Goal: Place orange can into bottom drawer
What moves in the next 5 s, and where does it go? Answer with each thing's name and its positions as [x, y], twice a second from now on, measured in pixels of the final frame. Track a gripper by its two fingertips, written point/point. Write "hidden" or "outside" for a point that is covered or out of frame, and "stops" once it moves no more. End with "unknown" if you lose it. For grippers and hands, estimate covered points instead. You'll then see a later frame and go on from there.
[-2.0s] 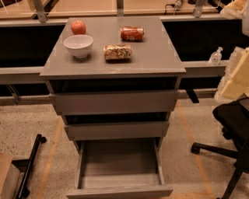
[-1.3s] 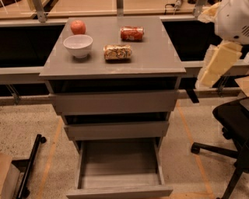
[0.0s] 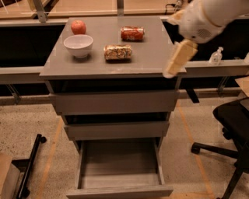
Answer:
robot gripper: [166, 76]/[168, 20] [158, 76]/[159, 25] [149, 76]/[151, 29] [141, 77]/[144, 34] [137, 77]/[139, 39] [134, 76]/[137, 40] [130, 73]/[133, 39] [125, 70]/[129, 37] [121, 67]/[124, 40] [118, 64]/[120, 46] [121, 61]/[122, 44]

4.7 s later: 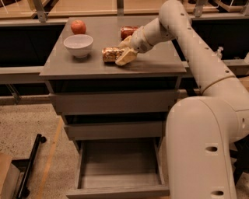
orange patterned can: [116, 54] [122, 53] [130, 54] [138, 71] [144, 92] [134, 108] [124, 123] [122, 127] [122, 135] [123, 144] [122, 147]
robot gripper: [117, 63]/[118, 47] [124, 62]/[125, 44] [133, 64]/[134, 43] [141, 82]/[143, 60] [147, 103]/[150, 82] [137, 118]/[139, 98] [126, 133]/[128, 113] [124, 136]/[126, 117] [124, 144]/[126, 125] [125, 153]/[126, 136] [124, 156]/[126, 139]

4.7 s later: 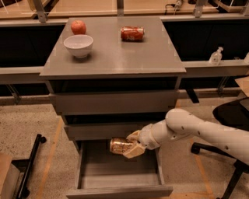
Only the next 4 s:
orange patterned can: [123, 147] [122, 148] [120, 150] [118, 153] [119, 158] [122, 165] [123, 169] [124, 171] [123, 172]
robot gripper: [124, 155]/[127, 138] [123, 156]/[125, 140] [122, 158]/[123, 142] [120, 160]/[121, 145] [121, 165]/[122, 151] [123, 172]/[125, 159] [124, 176]/[127, 164] [124, 177]/[127, 166] [124, 177]/[127, 166]

